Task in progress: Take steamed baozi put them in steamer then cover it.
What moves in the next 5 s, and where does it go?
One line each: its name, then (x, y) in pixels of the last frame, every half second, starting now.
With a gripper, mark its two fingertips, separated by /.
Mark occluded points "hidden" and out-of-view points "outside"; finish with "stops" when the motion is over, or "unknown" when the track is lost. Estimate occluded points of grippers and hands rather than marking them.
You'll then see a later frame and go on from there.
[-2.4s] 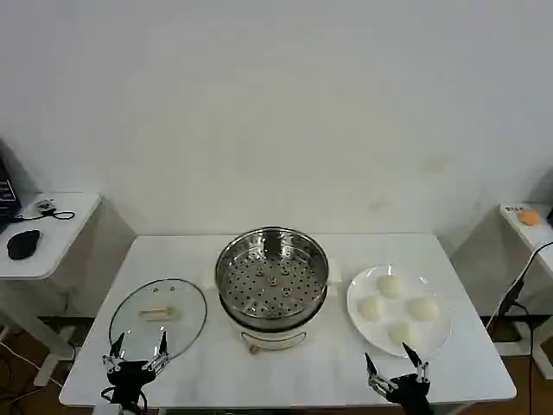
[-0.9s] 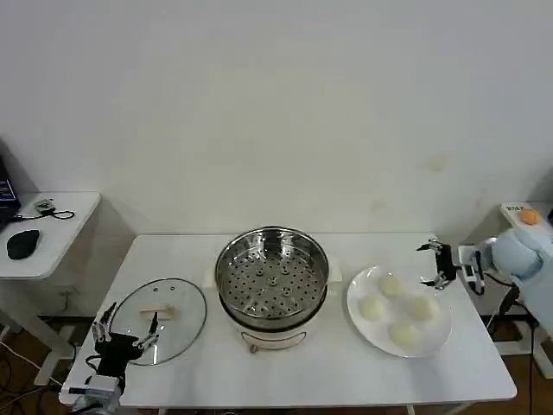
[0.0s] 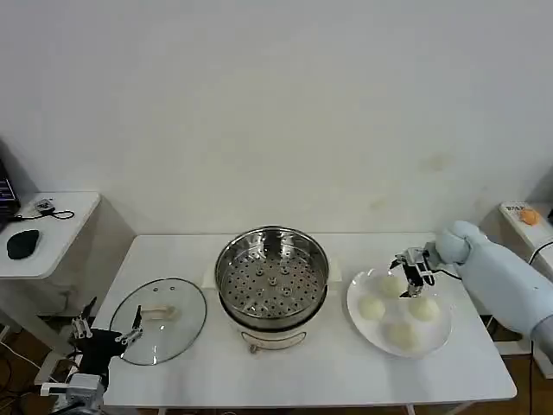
white steamed baozi: (391, 286) (391, 286) (394, 282) (373, 240) (339, 221) (283, 234) (275, 245) (270, 251) stops
robot's left gripper: (102, 295)/(141, 302) (100, 293)/(139, 300) (100, 294)/(138, 301) (101, 293)/(140, 300) (97, 293)/(136, 300) (86, 291)/(127, 296) (82, 291)/(123, 296) (80, 289)/(121, 295) (80, 289)/(121, 294) (89, 283)/(129, 290) (107, 278)/(145, 286)
robot's right gripper: (395, 299)/(387, 275) (392, 298)/(385, 279) (396, 292)/(388, 273) (384, 249)/(376, 229) (323, 224)/(310, 203) (289, 250)/(269, 235) (282, 258)/(261, 250) (279, 260)/(256, 253) (280, 255)/(254, 247) (309, 230)/(284, 213) (385, 264)/(367, 239)

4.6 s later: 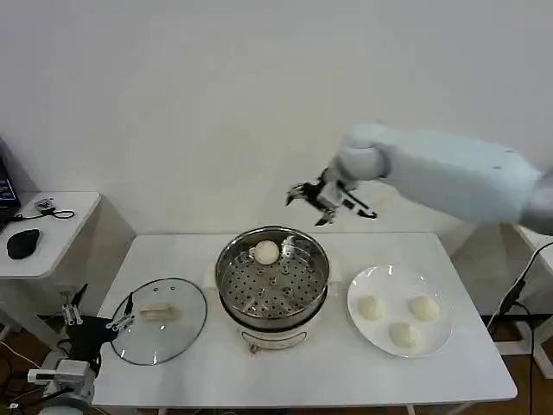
white steamed baozi: (372, 308) (372, 308) (372, 308) (372, 308) (372, 308) (373, 306) (380, 295) (377, 263) (336, 245) (282, 248) (251, 265)
robot's left gripper: (92, 282)/(132, 288) (111, 278)/(148, 286) (116, 281)/(153, 289) (109, 283)/(146, 290) (106, 282)/(143, 289) (104, 281)/(141, 289) (103, 280)/(141, 287) (109, 276)/(146, 284) (104, 271)/(142, 279) (94, 270)/(132, 277) (87, 269)/(127, 275)
robot's right gripper: (323, 230)/(301, 211) (396, 275)/(379, 249) (404, 314)/(389, 286) (391, 322)/(379, 296) (376, 322)/(366, 296) (372, 320)/(365, 301) (380, 312)/(372, 292) (382, 274)/(375, 252) (331, 248)/(324, 226) (274, 266)/(269, 243) (247, 282)/(244, 260)

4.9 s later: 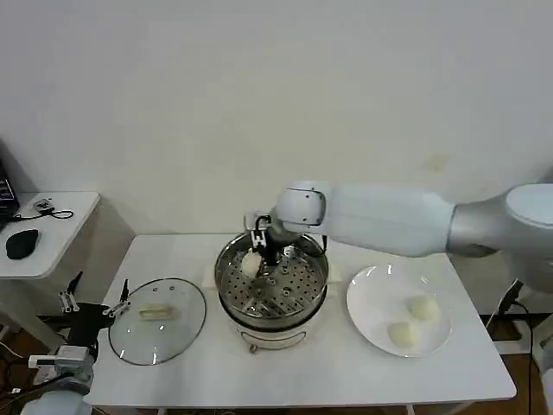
white steamed baozi: (253, 264) (243, 271) (244, 275) stops
white steamed baozi: (403, 335) (403, 335) (403, 335) (403, 335) (403, 335) (403, 335) (403, 335) (403, 335) (403, 334) (404, 326) (397, 284)
robot's left gripper: (87, 269)/(127, 276) (85, 269)/(126, 275) (88, 269)/(128, 275) (99, 267)/(137, 274) (110, 268)/(147, 275) (119, 274)/(155, 282) (120, 277)/(156, 285) (116, 276)/(152, 284) (116, 275)/(151, 284) (112, 273)/(148, 282) (113, 271)/(150, 279)
robot's right gripper: (250, 280)/(247, 258) (242, 288)/(238, 261) (245, 281)/(242, 253) (301, 264)/(295, 235) (380, 284)/(370, 254) (418, 328)/(406, 297) (421, 349)/(409, 319) (412, 349)/(402, 320) (407, 349)/(399, 326) (408, 344)/(400, 322) (407, 293)/(400, 270)

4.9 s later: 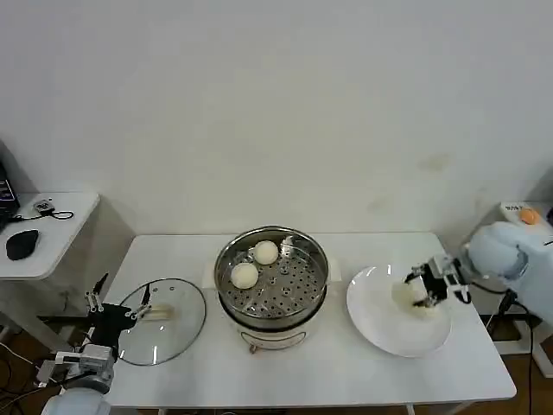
white steamed baozi: (406, 294) (362, 246) (309, 243) (277, 272) (273, 291) (274, 299) stops
robot's left gripper: (113, 271)/(149, 280) (108, 272)/(145, 280) (95, 276)/(133, 283) (89, 280)/(128, 286) (87, 281)/(126, 287) (87, 281)/(126, 286) (87, 279)/(126, 285) (93, 275)/(131, 282) (108, 273)/(144, 280) (117, 274)/(152, 282) (112, 275)/(147, 283)
robot's right gripper: (409, 305)/(401, 283) (373, 245)/(367, 222) (305, 256)/(292, 234) (283, 289)/(265, 272) (279, 306)/(259, 293) (289, 311)/(261, 296) (288, 292)/(262, 276) (318, 256)/(299, 231) (398, 266)/(388, 237) (441, 306)/(433, 277) (437, 317)/(429, 290)

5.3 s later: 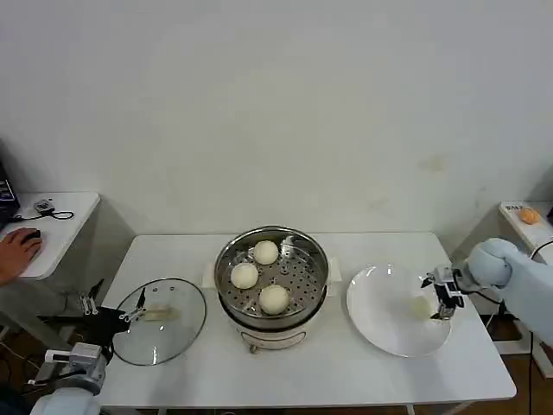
white steamed baozi: (423, 308) (423, 308) (422, 295) (401, 256) (344, 227) (303, 246) (294, 262) (295, 265) stops
robot's left gripper: (109, 276)/(145, 284) (106, 277)/(142, 285) (106, 277)/(142, 284) (109, 275)/(145, 282) (106, 275)/(142, 282) (100, 276)/(137, 282) (97, 275)/(135, 281) (95, 276)/(133, 282) (95, 276)/(133, 282) (104, 276)/(141, 283) (107, 277)/(144, 285)
robot's right gripper: (427, 319)/(420, 293) (422, 321)/(416, 298) (422, 316)/(417, 298) (405, 267)/(400, 249) (343, 237)/(338, 217) (296, 260)/(293, 240) (291, 277)/(290, 257) (294, 284)/(291, 258) (292, 272)/(290, 244) (293, 256)/(297, 226) (290, 207)/(313, 178)

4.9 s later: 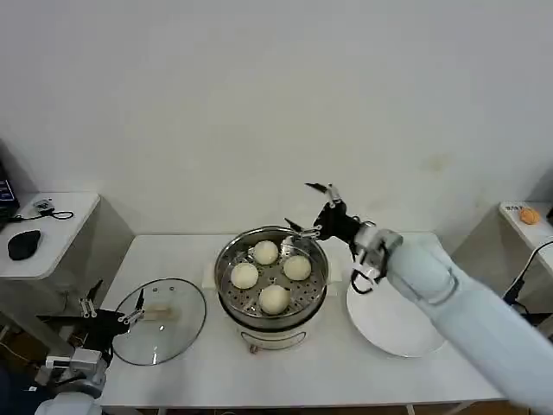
glass lid with cream handle: (158, 322) (158, 322) (158, 322) (158, 322) (158, 322) (154, 319) (150, 316) (132, 297) (131, 268) (186, 264) (220, 261)
robot's left gripper: (106, 278)/(142, 284) (113, 278)/(148, 289) (137, 286)/(156, 305) (153, 300)/(161, 320) (156, 295)/(160, 314) (160, 295)/(160, 295) (158, 294)/(158, 294) (141, 280)/(141, 280) (132, 245)/(132, 245) (186, 232)/(186, 232) (228, 232)/(228, 232)
robot's right gripper: (283, 215)/(301, 185) (392, 228)/(428, 215) (444, 270)/(486, 265) (458, 285)/(501, 283) (462, 293)/(506, 293) (464, 298)/(508, 298) (465, 296)/(510, 296) (460, 295)/(504, 294) (455, 298)/(498, 296) (447, 303)/(489, 300) (435, 307)/(475, 304)

